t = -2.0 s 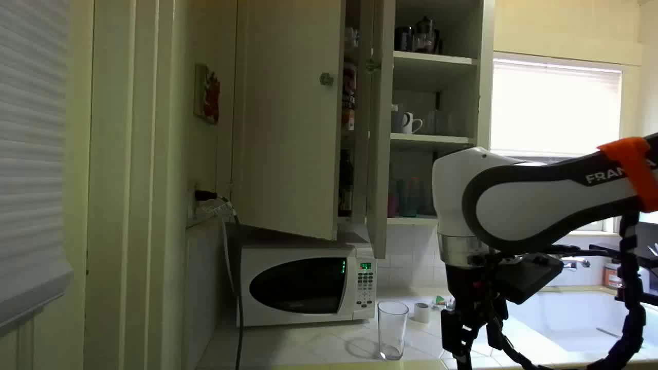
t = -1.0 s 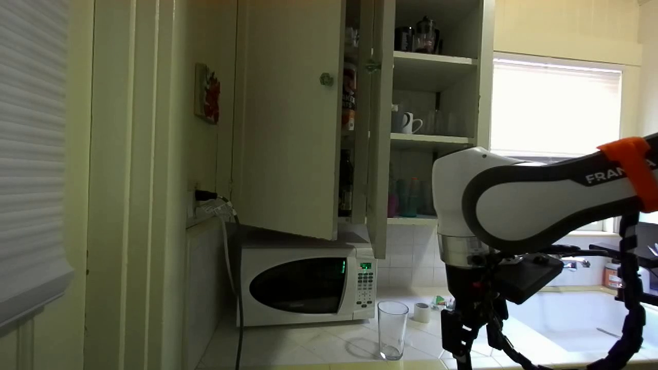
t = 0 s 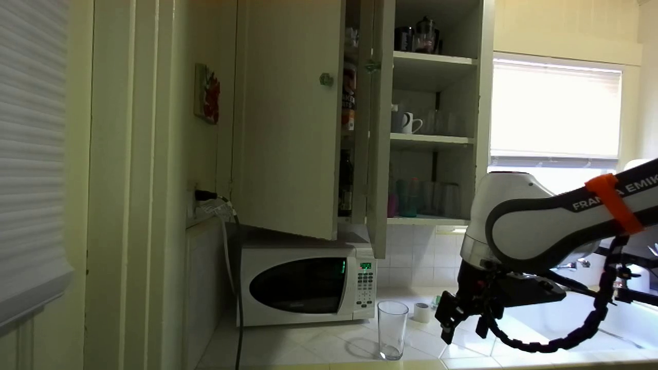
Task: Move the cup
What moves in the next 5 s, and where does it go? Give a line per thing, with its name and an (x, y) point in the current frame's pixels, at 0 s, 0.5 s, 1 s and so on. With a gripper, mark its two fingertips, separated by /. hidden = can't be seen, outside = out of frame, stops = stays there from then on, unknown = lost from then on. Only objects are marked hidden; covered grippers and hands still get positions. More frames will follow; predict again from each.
gripper: (479, 336)/(448, 342) (481, 323)/(448, 324) (478, 310)/(445, 307) (464, 298)/(430, 291) (433, 294)/(403, 286) (434, 295)/(404, 290) (433, 294)/(403, 288) (425, 296)/(397, 294) (430, 296)/(403, 299) (423, 300)/(398, 304) (414, 306)/(399, 309)

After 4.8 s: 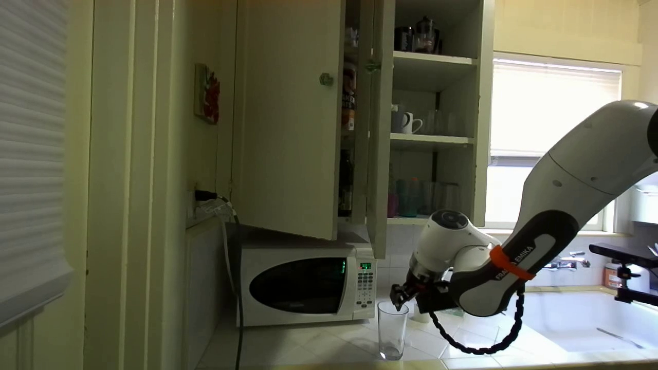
clear drinking glass: (392, 330) (392, 330) (390, 328) (415, 317) (413, 296) (409, 289) (402, 286) (394, 281) (401, 273) stops
gripper: (419, 305)/(398, 308) (406, 308)/(401, 309) (404, 307)/(402, 308) (434, 301)/(431, 301) (430, 280)/(428, 279) (426, 279)/(424, 278) (413, 268)/(411, 267) (410, 273)/(408, 272) (417, 264)/(416, 263) (414, 268)/(413, 267) (419, 260)/(417, 259)

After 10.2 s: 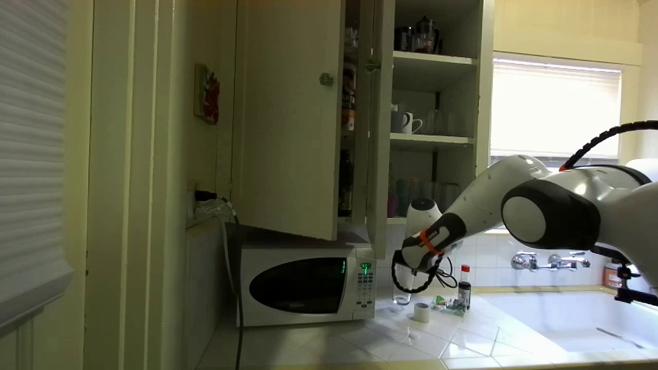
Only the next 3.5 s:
gripper: (416, 273)/(414, 273) (415, 274)/(413, 274) (413, 276)/(411, 276) (412, 280)/(410, 280) (412, 281)/(410, 280) (418, 277)/(402, 273) (427, 271)/(403, 266) (431, 261)/(407, 259)

